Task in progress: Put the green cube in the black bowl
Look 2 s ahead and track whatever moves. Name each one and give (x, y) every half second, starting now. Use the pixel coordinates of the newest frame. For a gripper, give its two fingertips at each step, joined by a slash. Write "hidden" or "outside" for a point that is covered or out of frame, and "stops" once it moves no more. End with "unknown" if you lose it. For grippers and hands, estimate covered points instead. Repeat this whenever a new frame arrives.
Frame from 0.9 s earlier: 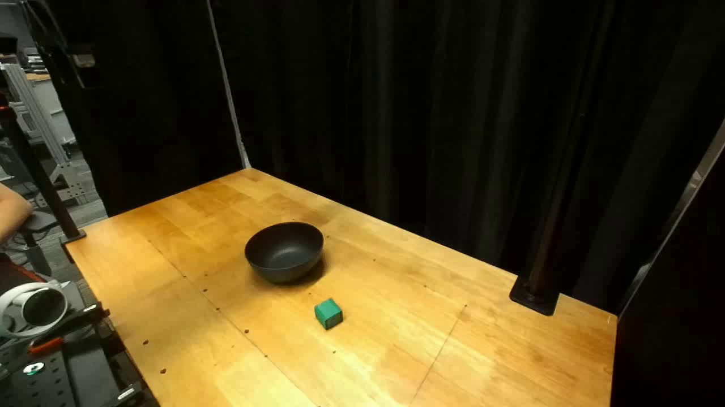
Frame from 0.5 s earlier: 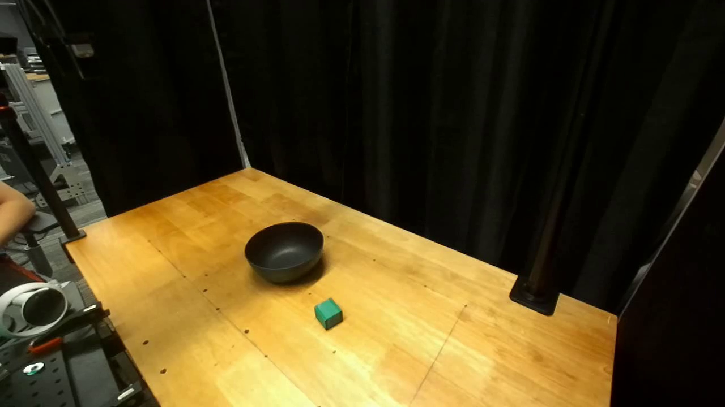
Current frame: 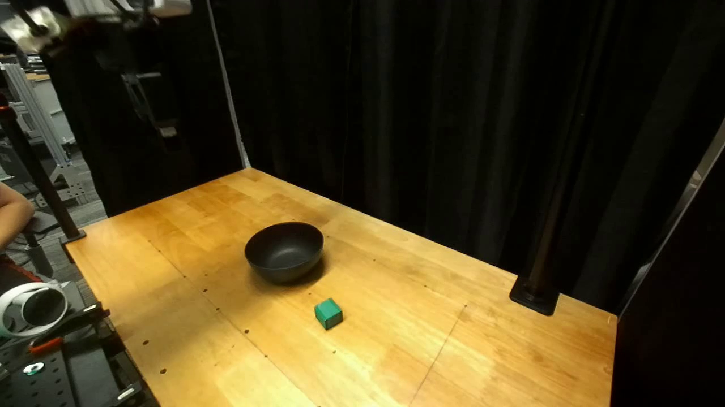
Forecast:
gripper: (179, 154)/(166, 145) (267, 242)/(258, 223) (322, 304)/(316, 275) (330, 327)/(329, 299) (330, 326)/(330, 310)

